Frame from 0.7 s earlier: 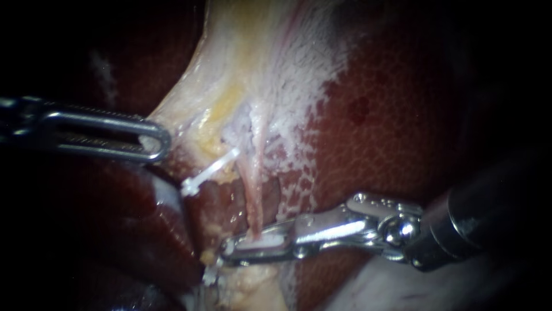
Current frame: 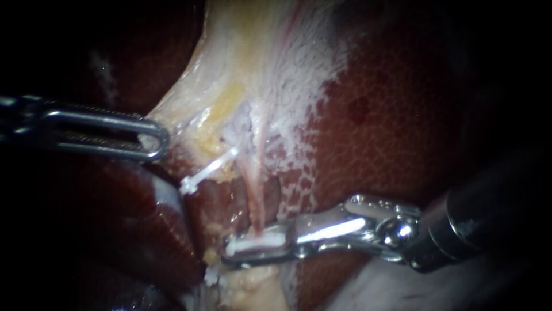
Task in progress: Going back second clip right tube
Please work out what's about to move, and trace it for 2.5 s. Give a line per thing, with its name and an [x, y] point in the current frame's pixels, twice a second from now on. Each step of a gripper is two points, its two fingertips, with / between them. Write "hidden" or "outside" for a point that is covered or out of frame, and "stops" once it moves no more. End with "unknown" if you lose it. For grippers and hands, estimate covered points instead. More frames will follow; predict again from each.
white surgical clip: [256, 243] [259, 234] [261, 231] [263, 230] [266, 229] [271, 227]
white surgical clip: [209, 171] [208, 170] [208, 170] [211, 169] [221, 168] [250, 170]
pale gallbladder: [234, 89] [234, 88] [233, 88] [234, 87] [239, 85] [250, 84]
thin pink tissue tube: [255, 200] [256, 198] [258, 197] [260, 196] [265, 194] [273, 194]
left gripper: [168, 136]/[166, 148] [167, 136]/[165, 148] [167, 137]/[165, 148] [171, 138]/[168, 148] [182, 137]/[179, 147] [219, 144]/[215, 153]
right gripper: [227, 240]/[223, 260] [235, 207]/[232, 257] [258, 191]/[256, 248] [314, 168]/[313, 232] [330, 163]/[331, 228] [335, 160]/[337, 225]

